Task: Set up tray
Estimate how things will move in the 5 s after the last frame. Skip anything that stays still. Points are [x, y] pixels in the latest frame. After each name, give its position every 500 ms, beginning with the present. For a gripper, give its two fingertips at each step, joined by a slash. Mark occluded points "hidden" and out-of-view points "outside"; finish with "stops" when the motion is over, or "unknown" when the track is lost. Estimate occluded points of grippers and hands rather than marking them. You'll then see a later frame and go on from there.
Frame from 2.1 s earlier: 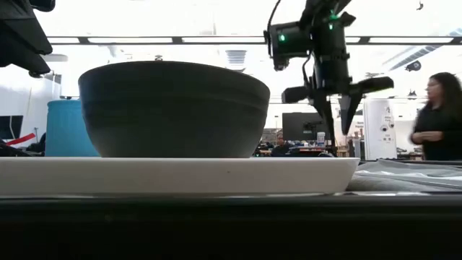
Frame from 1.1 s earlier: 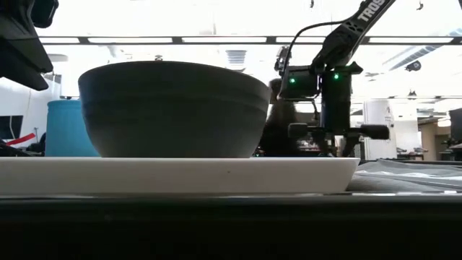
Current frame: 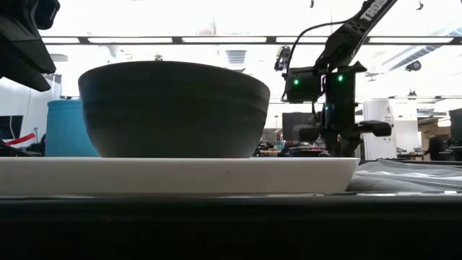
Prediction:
gray knife: hidden [348, 126] [396, 152] [416, 166] stops
robot's left gripper: [49, 85]/[54, 75] [49, 85]/[54, 75] [48, 86]/[54, 76] [48, 84]/[53, 74] [48, 84]/[53, 74] [48, 84]/[53, 74] [48, 84]/[52, 74] [48, 86]/[52, 76] [53, 88]/[58, 78] [62, 90]/[68, 80] [62, 90]/[68, 80]
robot's right gripper: [338, 170]/[339, 170] [341, 131]/[342, 131] [417, 153]/[420, 154] [397, 176]/[401, 176] [409, 180]/[422, 181] [395, 121]/[425, 119] [370, 100]/[386, 98] [376, 145]/[390, 143] [367, 166]/[380, 164] [371, 176]/[378, 175] [364, 156]/[368, 156]

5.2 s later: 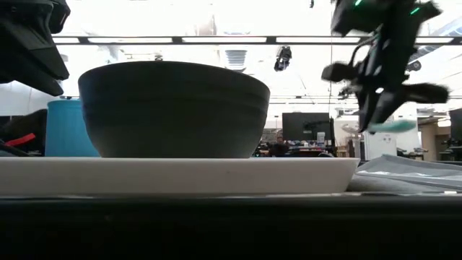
teal-handled utensil: [380, 128] [396, 143] [413, 157] [422, 167] [418, 170] stops
robot's left gripper: [62, 90]/[68, 80] [62, 90]/[68, 80] [63, 87]/[69, 77] [63, 87]/[69, 77] [63, 88]/[68, 78] [63, 87]/[69, 77] [64, 30]/[65, 15] outside outside outside outside
robot's right gripper: [363, 135]/[366, 135] [426, 138]/[431, 139] [438, 171]/[447, 173] [425, 172]/[434, 174] [421, 171]/[441, 176] [392, 143]/[418, 150] [336, 26]/[345, 35] outside outside outside [383, 5]/[377, 15]

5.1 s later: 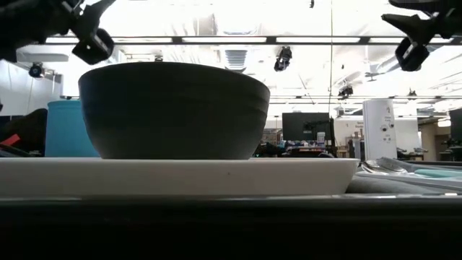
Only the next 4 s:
robot's left gripper: outside [101, 19]/[92, 8] [100, 28]/[92, 18] [106, 53]/[98, 43] [107, 78]/[101, 70] [106, 97]/[100, 90] [105, 102]/[99, 95] stops
robot's right gripper: [385, 9]/[380, 18] [386, 17]/[381, 25] [380, 30]/[376, 37] [388, 19]/[382, 28] [383, 27]/[378, 35] [379, 44]/[373, 52] [369, 58]/[365, 66] stops

